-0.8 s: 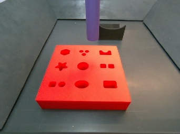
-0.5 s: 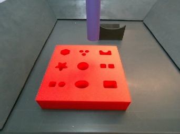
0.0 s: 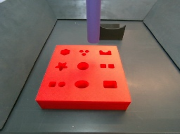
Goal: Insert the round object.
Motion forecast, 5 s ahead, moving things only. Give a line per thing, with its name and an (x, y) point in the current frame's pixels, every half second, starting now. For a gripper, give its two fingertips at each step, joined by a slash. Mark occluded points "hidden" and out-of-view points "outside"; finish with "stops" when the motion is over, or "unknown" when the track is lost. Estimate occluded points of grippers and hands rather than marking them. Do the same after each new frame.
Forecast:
purple cylinder peg: (94, 12) (93, 14) (90, 21) (87, 29) (83, 35) (80, 41) (79, 44) (79, 44) (80, 46) (80, 49) (82, 59)
robot gripper: outside outside outside (78, 6)/(95, 6) (73, 13)/(91, 12) (68, 20)/(86, 19) (68, 23)/(85, 22) (67, 24)/(84, 23) (68, 26)/(85, 25) (70, 29)/(86, 29) (74, 43)/(89, 43)

